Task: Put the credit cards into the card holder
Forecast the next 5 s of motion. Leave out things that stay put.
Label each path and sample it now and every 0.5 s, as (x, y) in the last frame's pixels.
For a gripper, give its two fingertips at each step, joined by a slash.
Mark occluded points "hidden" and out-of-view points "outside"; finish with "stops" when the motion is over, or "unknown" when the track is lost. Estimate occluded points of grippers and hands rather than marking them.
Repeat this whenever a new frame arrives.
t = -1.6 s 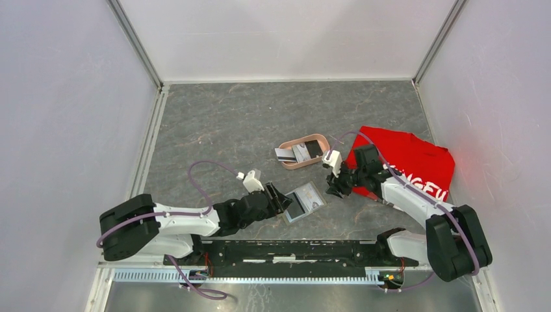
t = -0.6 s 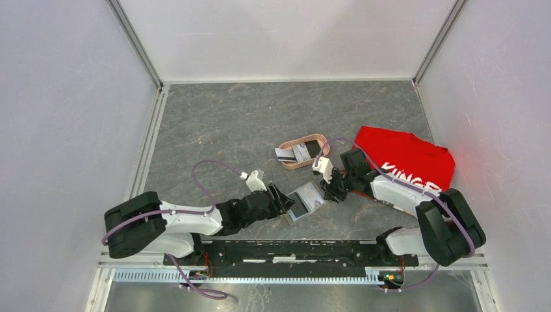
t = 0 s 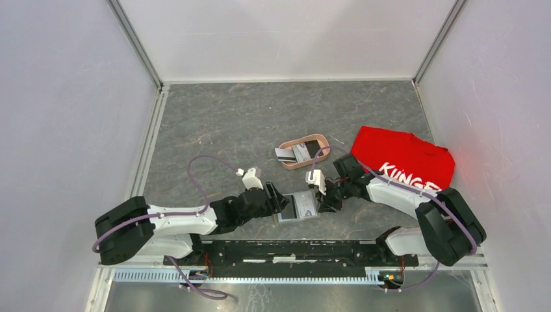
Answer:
robot's left gripper: (276, 202)/(288, 199) (275, 193)/(287, 192) (280, 206)/(289, 204) (276, 206)/(286, 204) (274, 204)/(286, 202) (274, 199)/(286, 198) (275, 200)/(286, 198) (280, 201)/(291, 200) (290, 202)/(299, 199) (280, 194)/(291, 192) (277, 199)/(289, 197)
robot's right gripper: (317, 211)/(317, 207) (318, 208)/(319, 201) (318, 207)/(318, 201) (307, 198)/(307, 195) (308, 203)/(308, 201) stops

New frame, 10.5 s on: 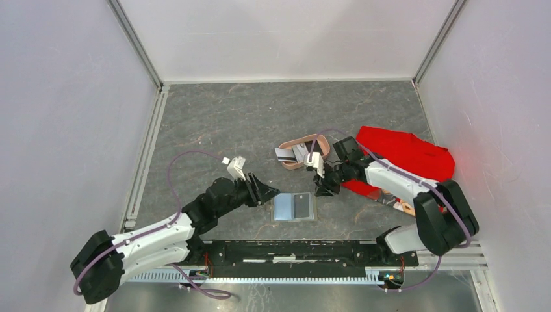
robot's left gripper: (273, 191)/(279, 191) (285, 201)/(291, 200) (290, 203)/(294, 202) (288, 178)/(294, 179) (283, 142)/(300, 144) (295, 144)/(302, 142) (295, 148)/(302, 145) (297, 151)/(306, 148) (298, 152)/(307, 148) (300, 151)/(306, 149) (303, 150)/(307, 148)
robot's right gripper: (315, 194)/(315, 191) (309, 211)/(309, 211) (310, 209)/(310, 209) (318, 188)/(318, 184) (309, 142)/(313, 133) (311, 135)/(311, 135) (316, 140)/(316, 140) stops

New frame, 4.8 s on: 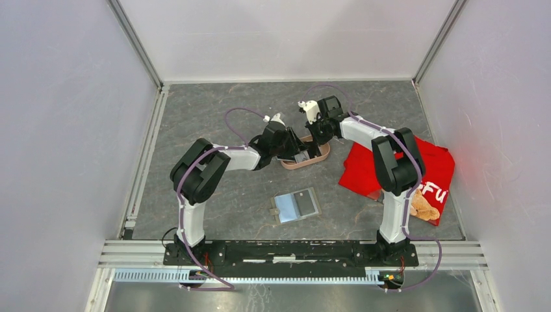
robot's left gripper: (303, 150)/(307, 148) (306, 145)/(307, 145) (306, 146)/(306, 146) (304, 148)/(304, 148) (300, 147)/(300, 147) (300, 146)/(300, 146) (300, 146)/(300, 146) (300, 147)/(300, 147) (298, 149)/(298, 149) (296, 151)/(296, 151) (299, 149)/(302, 148)
robot's right gripper: (315, 142)/(315, 142) (314, 143)/(314, 143) (315, 143)/(315, 143) (314, 142)/(314, 142) (306, 142)/(314, 133) (303, 152)/(312, 142) (302, 154)/(311, 144) (306, 152)/(315, 143) stops

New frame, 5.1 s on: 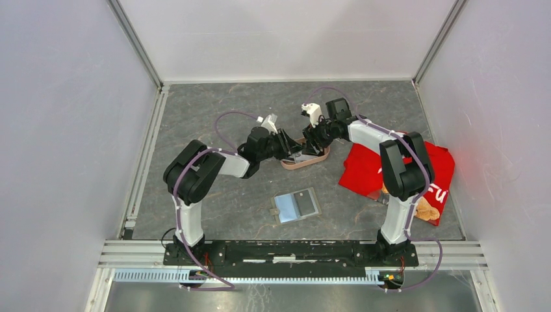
robot's left gripper: (300, 149)/(304, 148) (301, 151)/(306, 149) (296, 149)/(303, 147) (297, 149)/(306, 147) (298, 151)/(306, 149) (303, 150)/(309, 147) (306, 148)/(309, 145) (305, 145)/(307, 142) (309, 144)/(311, 142) (311, 147)/(311, 147) (310, 128)/(310, 128)
robot's right gripper: (307, 150)/(315, 142) (310, 150)/(313, 146) (313, 141)/(313, 141) (311, 149)/(311, 149) (310, 149)/(310, 149) (309, 148)/(309, 148) (307, 145)/(307, 145) (308, 145)/(309, 144) (312, 141)/(313, 140) (317, 139)/(318, 137) (321, 130)/(323, 125)

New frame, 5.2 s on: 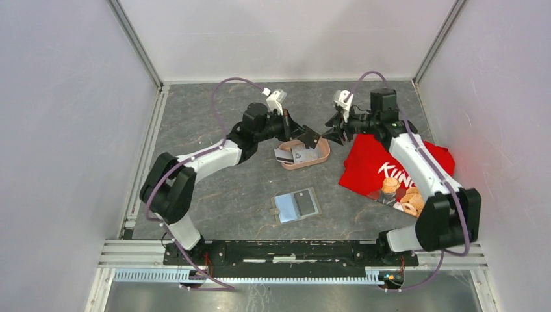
black credit card: (308, 137) (296, 182) (300, 195) (303, 194) (306, 202) (309, 208) (304, 197) (302, 187) (301, 183) stops
robot's left gripper: (306, 131)/(306, 131) (295, 175)/(295, 175) (301, 187)/(301, 187) (293, 173)/(300, 182) (281, 192)/(288, 210) (292, 200)/(298, 220) (297, 194)/(303, 210) (291, 185)/(298, 196) (299, 192)/(303, 196) (295, 182)/(299, 185) (300, 182)/(300, 182)
robot's right gripper: (322, 135)/(326, 124) (319, 195)/(318, 174) (305, 198)/(303, 187) (303, 195)/(303, 195) (308, 203)/(308, 203) (311, 210)/(311, 210) (306, 196)/(306, 196) (302, 187)/(302, 187) (301, 184)/(301, 184) stops

